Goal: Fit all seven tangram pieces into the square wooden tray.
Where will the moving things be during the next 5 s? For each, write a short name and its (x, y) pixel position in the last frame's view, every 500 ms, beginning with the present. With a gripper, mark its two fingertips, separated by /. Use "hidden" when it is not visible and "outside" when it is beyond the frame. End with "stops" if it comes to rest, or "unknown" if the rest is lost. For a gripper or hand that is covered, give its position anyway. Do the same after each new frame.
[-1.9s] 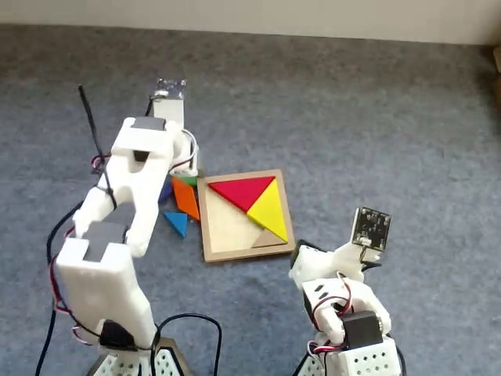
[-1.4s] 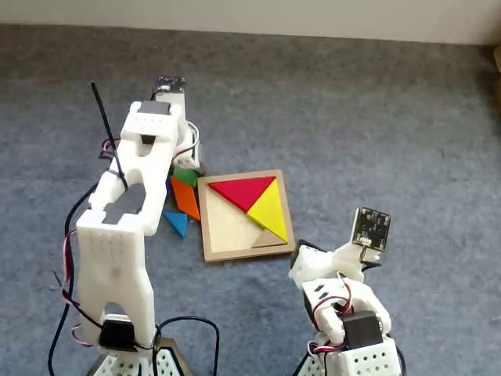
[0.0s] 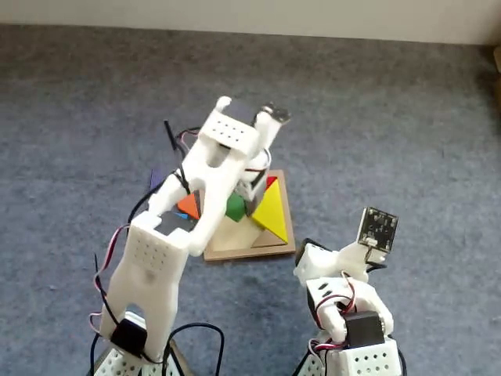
green square piece: (234, 206) (238, 220) (242, 230) (243, 230) (243, 230) (243, 230) (246, 231) stops
orange parallelogram piece: (186, 198) (186, 198) (186, 198) (186, 198) (186, 198) (186, 199) (188, 201) (188, 199) (210, 195) (226, 205) (225, 211)
left gripper: (250, 215)/(224, 201) (254, 219)/(224, 201) (244, 215)/(213, 197) (179, 180)/(153, 170) (189, 209)/(163, 193) (192, 208)/(166, 194) (199, 209)/(175, 197) (200, 202)/(183, 194) (221, 198)/(206, 191) (243, 208)/(222, 198) (233, 206)/(214, 197)

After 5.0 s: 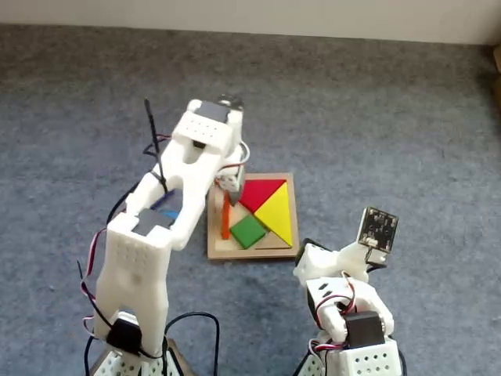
left gripper: (233, 206)/(214, 197) (223, 192)/(206, 186) (239, 201)/(217, 191) (220, 211)/(203, 202) (221, 214)/(204, 204) (232, 195)/(213, 187) (232, 200)/(212, 190) (190, 204)/(161, 191) (175, 212)/(143, 203) (181, 227)/(149, 229) (182, 236)/(153, 234)

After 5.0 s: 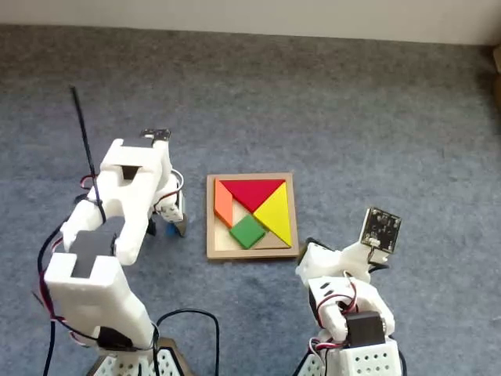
small blue triangle piece: (171, 223) (170, 220) (169, 218) (177, 216) (207, 216) (230, 217) (237, 218) (238, 214) stops
left gripper: (182, 236)/(153, 234) (180, 229)/(157, 227) (177, 222)/(162, 220) (186, 218)/(172, 216) (216, 219)/(201, 215) (241, 222)/(222, 215) (250, 220)/(225, 212) (239, 207)/(214, 201) (228, 193)/(204, 190) stops

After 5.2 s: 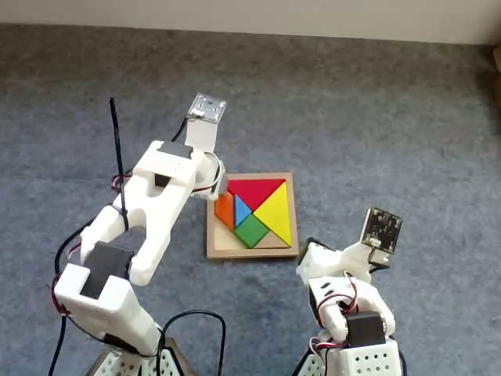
purple triangle piece: hidden hidden (159, 189) (158, 190) (155, 191) (154, 194) (153, 195) (152, 195) (148, 196) (149, 195) (167, 202)
left gripper: (223, 193)/(200, 189) (211, 192)/(182, 187) (186, 182)/(149, 179) (184, 187)/(143, 181) (178, 190)/(142, 184) (176, 195)/(141, 186) (177, 199)/(142, 187) (180, 201)/(143, 188) (171, 203)/(140, 188) (170, 206)/(142, 187) (191, 214)/(168, 192)

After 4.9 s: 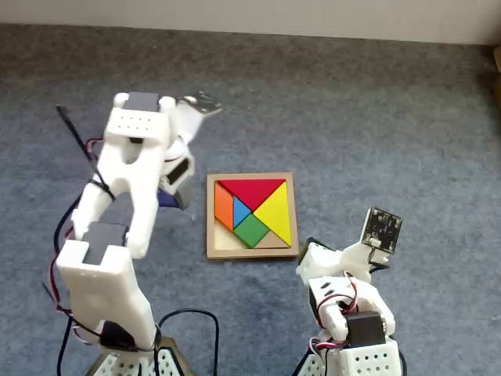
purple triangle piece: (164, 197) (179, 226) (179, 226) (179, 226) (179, 226) (174, 222) (168, 219) (186, 219) (220, 238) (214, 248) (214, 249)
left gripper: (183, 209)/(157, 188) (222, 233)/(208, 208) (231, 239)/(218, 213) (185, 223)/(162, 200) (196, 230)/(164, 211) (195, 230)/(163, 213) (190, 230)/(160, 213) (199, 238)/(183, 212) (209, 258)/(211, 226) (209, 264)/(207, 232) (200, 262)/(192, 235)

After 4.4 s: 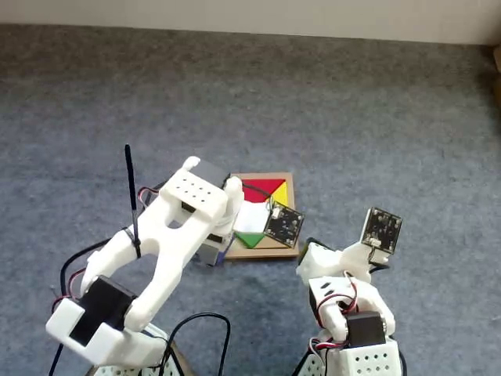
purple triangle piece: (214, 248) (214, 249) (214, 249) (215, 249) (221, 247) (225, 245) (227, 245) (228, 243) (227, 239) (226, 236) (225, 233)
left gripper: (211, 265)/(210, 232) (202, 262)/(195, 235) (192, 260)/(181, 237) (187, 257)/(171, 239) (196, 252)/(180, 237) (205, 250)/(190, 237) (214, 260)/(198, 246) (219, 263)/(204, 249) (219, 257)/(204, 243) (219, 250)/(205, 237) (219, 242)/(206, 231)

